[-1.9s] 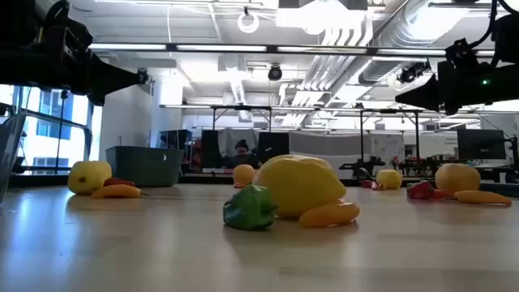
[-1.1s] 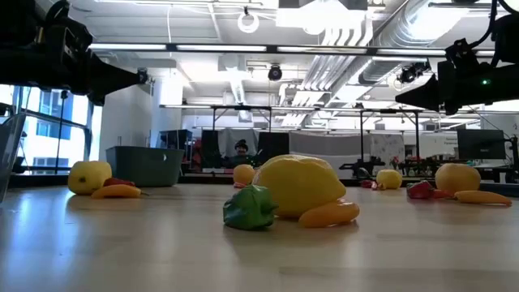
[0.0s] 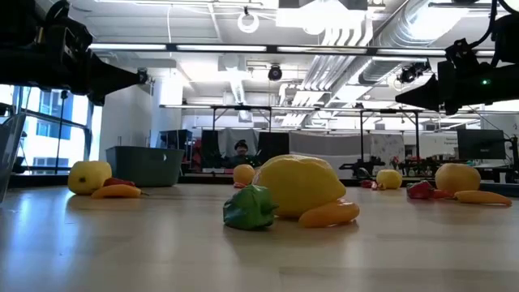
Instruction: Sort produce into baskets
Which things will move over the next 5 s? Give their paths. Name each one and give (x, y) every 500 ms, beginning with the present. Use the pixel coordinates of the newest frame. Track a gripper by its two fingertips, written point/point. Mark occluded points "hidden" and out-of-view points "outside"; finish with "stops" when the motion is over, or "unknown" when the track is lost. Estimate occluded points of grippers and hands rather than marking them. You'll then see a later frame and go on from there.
small orange pepper: (381, 187) (381, 187) (381, 187) (381, 187) (381, 187) (381, 187) (381, 187) (381, 187) (384, 187) (384, 173) (387, 181)
robot's right gripper: (396, 102)/(396, 102) (396, 102)/(396, 102) (396, 102)/(396, 102) (396, 87)/(396, 87) (385, 96)/(389, 102) (377, 123)/(392, 133) (378, 162)/(397, 168) (383, 184)/(400, 188) (383, 188)/(389, 189) (384, 170)/(384, 170) (377, 168)/(389, 169)

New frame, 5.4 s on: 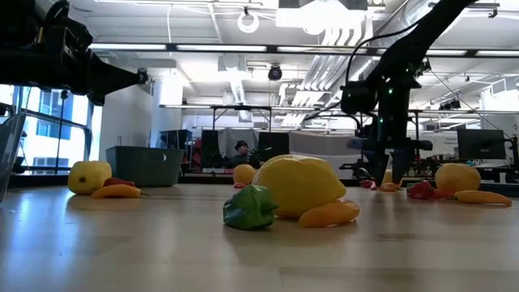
small orange pepper: (389, 187) (388, 187) (388, 167) (434, 113) (470, 70) hidden hidden hidden hidden hidden hidden
robot's right gripper: (380, 187)/(396, 186) (386, 195)/(394, 195) (387, 170)/(388, 170) (413, 121)/(413, 121) (504, 64)/(505, 64) outside outside outside outside (485, 96)/(491, 111) (457, 168)/(456, 171)

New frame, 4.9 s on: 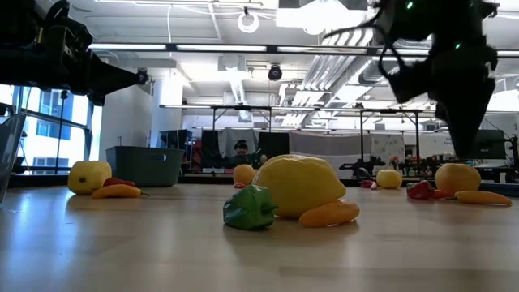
red bell pepper: (421, 191) (421, 191) (378, 190) stops
red chili pepper: hidden hidden hidden hidden hidden (315, 116) (420, 80) hidden hidden hidden hidden
robot's left gripper: (141, 81)/(141, 81) (141, 81)/(141, 81) (141, 67)/(141, 67) (141, 74)/(141, 74) (141, 77)/(141, 77) (141, 78)/(141, 78) (142, 84)/(142, 84) (144, 91)/(144, 91) (145, 100)/(145, 100) (145, 106)/(145, 106) (145, 106)/(145, 106)
robot's right gripper: (464, 157)/(463, 161) (432, 181)/(443, 182) (325, 162)/(344, 174) (290, 184)/(313, 191) (301, 196)/(315, 199) (303, 163)/(304, 164) (428, 89)/(428, 89) outside outside outside (475, 148)/(476, 154)

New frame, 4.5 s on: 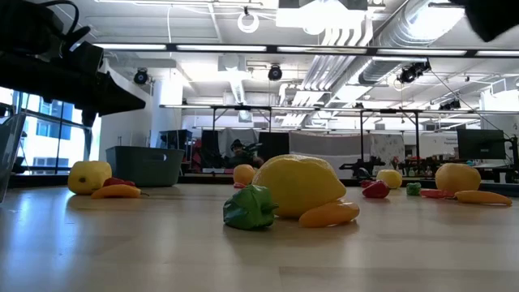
long orange pepper: (483, 198) (483, 198) (483, 198) (483, 156) (485, 86) hidden hidden hidden hidden hidden hidden
yellow apple: (89, 178) (89, 178) (89, 178) (89, 178) (89, 178) (89, 178) (89, 178) (89, 178) (75, 178) (68, 177) (68, 177)
small orange pepper: hidden hidden hidden hidden hidden hidden hidden hidden hidden (125, 183) (187, 122)
robot's left gripper: (145, 106)/(145, 106) (145, 106)/(145, 106) (145, 106)/(145, 106) (145, 99)/(145, 99) (144, 96)/(144, 96) (159, 115)/(159, 115) (152, 150)/(152, 150) (129, 174)/(133, 169) (127, 189)/(132, 187) (137, 183)/(138, 183) (213, 109)/(213, 109)
robot's right gripper: outside (475, 148)/(476, 154) (471, 192)/(467, 191) (481, 203)/(481, 203) (482, 91)/(482, 92) outside outside outside outside outside outside

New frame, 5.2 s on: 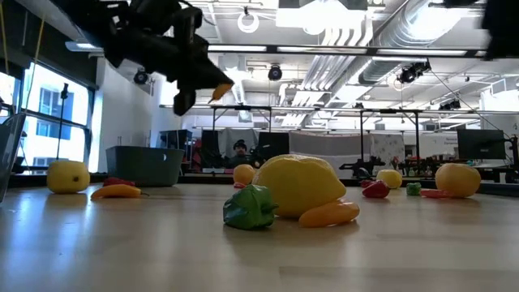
small orange pepper: (221, 90) (245, 28) hidden hidden hidden hidden hidden hidden hidden hidden hidden
robot's left gripper: (233, 84)/(233, 84) (251, 20)/(251, 20) outside outside outside outside (266, 4)/outside (268, 15)/(265, 5) (268, 19)/(266, 9) stops
robot's right gripper: (475, 34)/(478, 61) (320, 5)/(325, 26) outside/(295, 23) outside/(269, 13) outside/(258, 0) outside (339, 15)/(339, 15) outside outside outside outside

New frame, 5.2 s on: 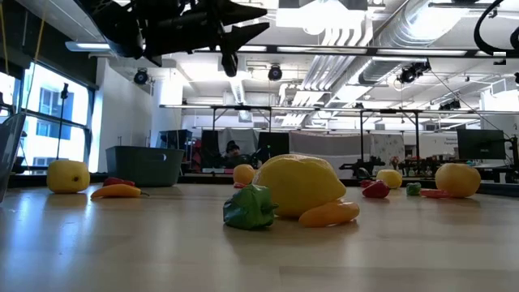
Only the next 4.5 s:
red chili pepper: (436, 194) (436, 194) (436, 194) (436, 194) (436, 194) (436, 194) (434, 194) (442, 167) (468, 101) (494, 35)
round orange fruit: (457, 180) (457, 180) (457, 180) (457, 180) (460, 180) (467, 180) (471, 180) stops
robot's left gripper: (270, 25)/(268, 15) (260, 43)/(260, 42) (246, 62)/(246, 62) (246, 62)/(246, 62) (246, 64)/(246, 64) (246, 64)/(246, 64) (246, 64)/(246, 64) (246, 65)/(246, 65) (246, 71)/(246, 71) (246, 72)/(246, 72)
robot's right gripper: outside outside (419, 126)/(434, 130) (419, 176)/(435, 173) (416, 179)/(430, 176) (431, 199)/(446, 196) (428, 201)/(437, 200) (412, 189)/(413, 189) (353, 101)/(353, 102) (446, 50)/(446, 51)

